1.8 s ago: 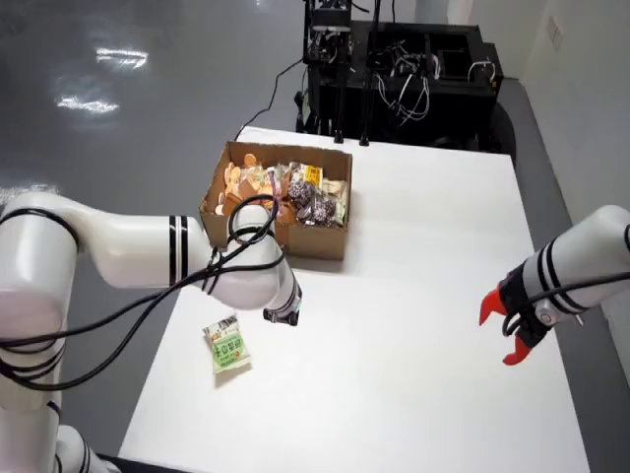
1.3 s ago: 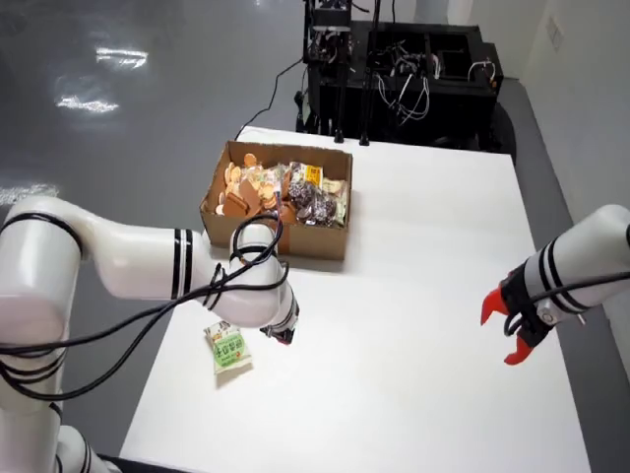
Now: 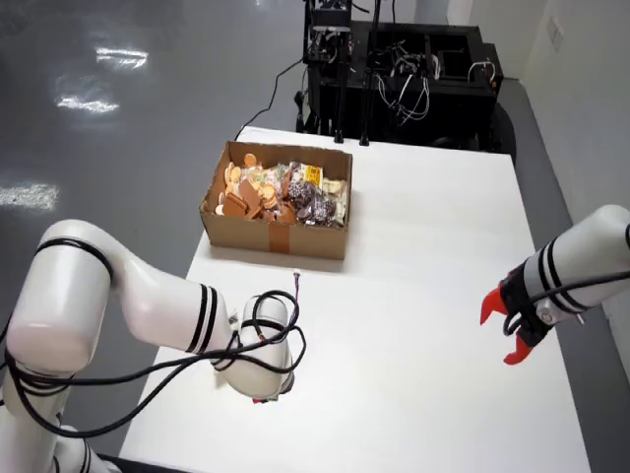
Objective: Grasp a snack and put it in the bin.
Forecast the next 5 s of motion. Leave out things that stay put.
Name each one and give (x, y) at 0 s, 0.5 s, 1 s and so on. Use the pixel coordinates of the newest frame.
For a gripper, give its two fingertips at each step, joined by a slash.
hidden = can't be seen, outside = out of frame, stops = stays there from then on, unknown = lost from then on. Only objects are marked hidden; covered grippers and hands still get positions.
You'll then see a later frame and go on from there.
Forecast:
green and white snack packet: (227, 343) (227, 343) (227, 343) (227, 343) (227, 343) (227, 343) (227, 343) (227, 343) (232, 347) (239, 343) (250, 324)
left gripper: (255, 400)/(269, 368) (261, 393)/(271, 359) (247, 376)/(257, 342) (225, 356)/(237, 324) (220, 349)/(233, 318) (220, 353)/(234, 323) (215, 348)/(228, 320) (214, 353)/(227, 327) (222, 356)/(231, 338) (232, 352)/(239, 337) (246, 333)/(251, 319)

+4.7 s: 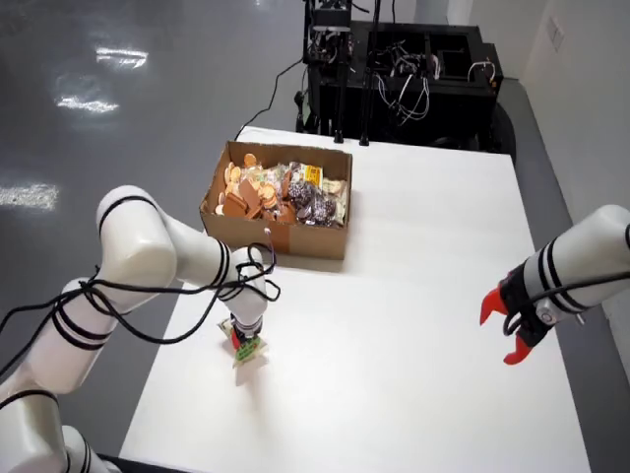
green and white snack packet: (242, 339) (256, 315) (270, 291) (292, 254) (313, 210) (319, 177) (321, 151) (314, 191) (311, 207) stops
left gripper: (236, 349)/(242, 334) (253, 322)/(256, 309) (269, 296)/(271, 284) (295, 256)/(293, 246) (316, 209)/(312, 201) (322, 174)/(317, 169) (325, 148)/(319, 145) (307, 165)/(319, 138) (302, 180)/(320, 146) (313, 183)/(326, 154) (328, 198)/(338, 172)

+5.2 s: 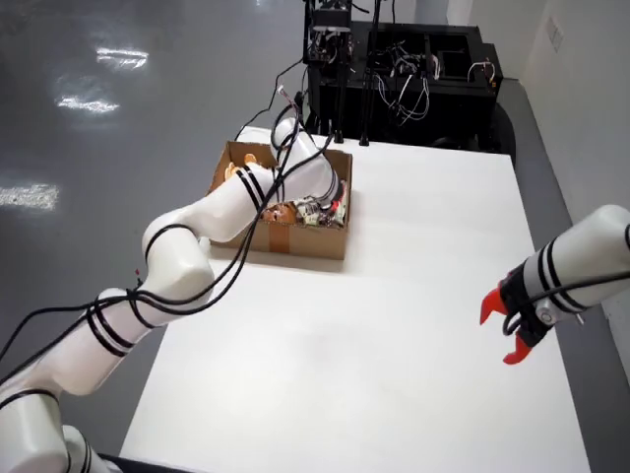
left gripper: (334, 210)/(344, 184) (332, 241)/(337, 215) (315, 282)/(321, 260) (327, 287)/(330, 267) (339, 289)/(341, 273) (337, 289)/(339, 278) (336, 290)/(338, 284) (343, 298)/(345, 291) (337, 299)/(339, 292) (329, 297)/(332, 290) (329, 301)/(332, 295)

